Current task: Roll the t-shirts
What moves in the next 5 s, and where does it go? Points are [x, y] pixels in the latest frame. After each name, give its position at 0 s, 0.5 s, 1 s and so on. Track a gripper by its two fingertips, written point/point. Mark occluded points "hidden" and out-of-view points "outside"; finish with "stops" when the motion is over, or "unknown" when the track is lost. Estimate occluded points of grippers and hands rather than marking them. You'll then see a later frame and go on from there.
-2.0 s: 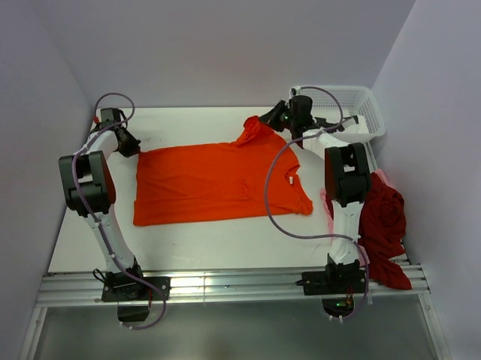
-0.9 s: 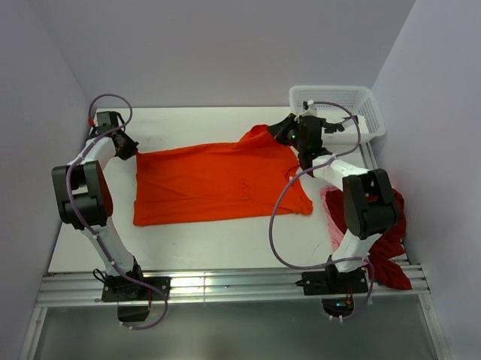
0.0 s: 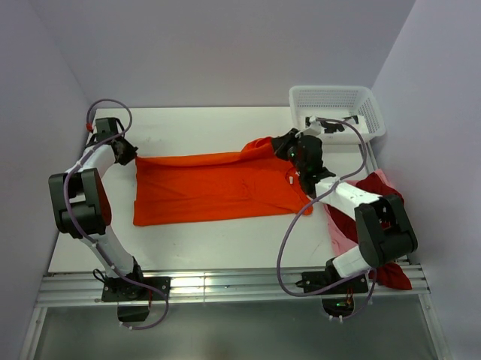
robot's left gripper: [135, 156]/[135, 156] [132, 161]/[132, 161] [133, 165]/[133, 165] [132, 165]/[132, 165] [136, 182]/[136, 182] [130, 188]/[134, 182] [127, 176]/[133, 167] [133, 176]/[139, 168] [134, 172]/[139, 165] [137, 169]/[137, 169] [134, 169]/[134, 169]
robot's right gripper: [272, 139]/[272, 139] [274, 143]/[274, 143] [278, 148]/[278, 148] [280, 152]/[280, 152] [277, 178]/[277, 178] [272, 187]/[285, 193] [277, 153]/[289, 159] [273, 155]/[284, 160] [274, 151]/[283, 157] [280, 150]/[280, 150] [287, 149]/[287, 149]

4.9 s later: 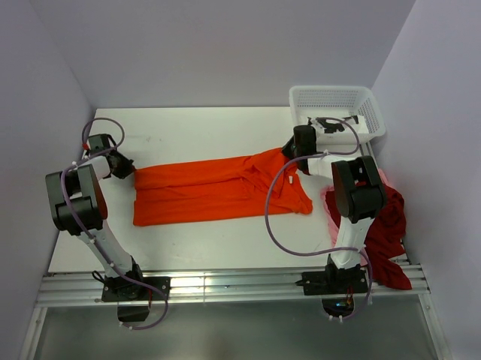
robot's left gripper: [134, 169]/[134, 169] [133, 169]/[133, 169] [130, 173]/[134, 168] [122, 164]/[128, 157] [175, 158]/[180, 154] [208, 155]/[214, 152] [223, 159]/[228, 157] [233, 156]/[238, 154] [242, 159]/[247, 157] [245, 161]/[249, 159] [245, 162]/[250, 160]
robot's right gripper: [285, 148]/[285, 148] [288, 142]/[295, 147] [291, 143]/[299, 150] [285, 151]/[287, 152] [286, 159]/[286, 160] [276, 155]/[282, 158] [254, 178]/[263, 180] [255, 178]/[265, 182] [259, 176]/[268, 179] [255, 173]/[262, 176] [256, 175]/[257, 175]

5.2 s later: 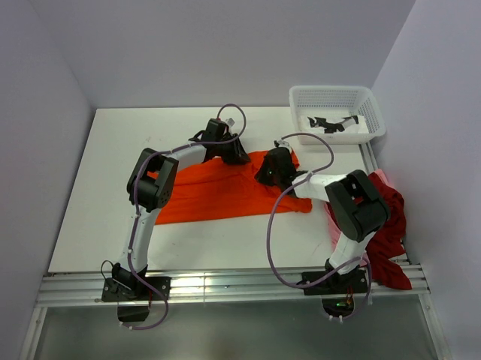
robot's left gripper: [245, 162]/[250, 160] [245, 162]/[250, 161] [245, 162]/[250, 161] [245, 162]/[250, 161] [245, 163]/[250, 162] [245, 164]/[250, 162] [245, 165]/[250, 163] [241, 167]/[248, 165] [235, 160]/[246, 157] [237, 170]/[248, 169] [239, 176]/[250, 176]
robot's right gripper: [256, 176]/[257, 176] [247, 185]/[252, 186] [246, 182]/[255, 183] [248, 183]/[257, 185] [247, 180]/[256, 182] [244, 176]/[250, 177] [243, 183]/[249, 185] [257, 179]/[266, 182] [273, 188]/[279, 190] [274, 188]/[280, 190] [272, 191]/[277, 192]

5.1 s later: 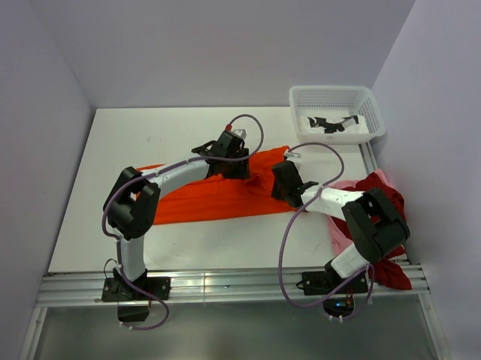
orange t-shirt: [224, 187] [224, 187] [224, 187] [224, 187] [224, 187] [223, 187] [223, 187] [222, 187] [218, 185] [213, 178] [210, 174]
robot's left gripper: [239, 177]/[249, 177] [241, 181]/[250, 181] [241, 183]/[248, 183] [246, 183]/[246, 183] [239, 190]/[246, 190] [221, 165]/[231, 163] [178, 179]/[185, 173] [162, 176]/[167, 170] [153, 179]/[157, 173] [150, 184]/[152, 178] [161, 203]/[165, 196]
robot's right gripper: [275, 191]/[277, 191] [279, 191]/[279, 191] [280, 195]/[280, 195] [281, 195]/[281, 195] [282, 195]/[283, 196] [282, 188]/[289, 191] [281, 199]/[286, 203] [286, 206]/[288, 209] [285, 199]/[285, 199] [274, 175]/[274, 175] [264, 154]/[264, 154]

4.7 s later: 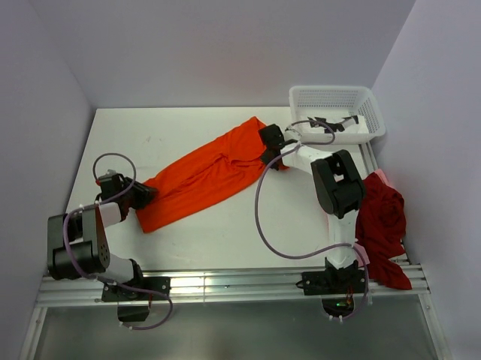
orange t-shirt: [210, 175] [210, 175] [210, 175] [210, 175] [210, 175] [210, 175] [214, 174] [224, 176] [227, 183] [223, 185] [220, 186]
robot's left gripper: [153, 195]/[156, 189] [166, 210]/[170, 204] [179, 228]/[186, 220] [170, 213]/[181, 202] [159, 204]/[170, 194] [162, 209]/[172, 200] [180, 202]/[187, 196] [201, 216]/[208, 210] [199, 232]/[209, 224] [181, 232]/[195, 223] [184, 225]/[198, 216]
robot's right gripper: [269, 163]/[269, 163] [259, 144]/[259, 144] [258, 132]/[260, 133] [254, 135]/[263, 139] [250, 153]/[258, 157] [249, 153]/[256, 157] [250, 150]/[250, 150] [258, 146]/[258, 146] [257, 141]/[258, 142] [253, 134]/[260, 137] [254, 132]/[261, 136]

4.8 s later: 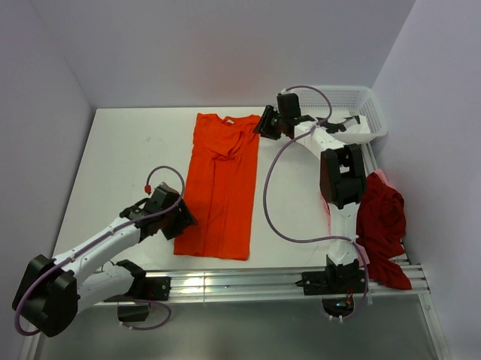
robot's left gripper: [183, 231]/[196, 222] [204, 209]/[218, 203] [235, 223]/[248, 220] [240, 234]/[253, 231] [240, 234]/[253, 231] [241, 238]/[254, 235] [246, 244]/[259, 242] [246, 248]/[259, 245] [240, 241]/[255, 238] [216, 175]/[232, 168] [182, 153]/[195, 144]
robot's right gripper: [253, 132]/[260, 135] [250, 129]/[255, 132] [252, 122]/[252, 123] [253, 122]/[253, 122] [252, 128]/[252, 128] [255, 126]/[255, 126] [254, 127]/[254, 127] [251, 124]/[251, 124] [247, 110]/[248, 111] [249, 88]/[257, 93] [257, 132]/[267, 136]

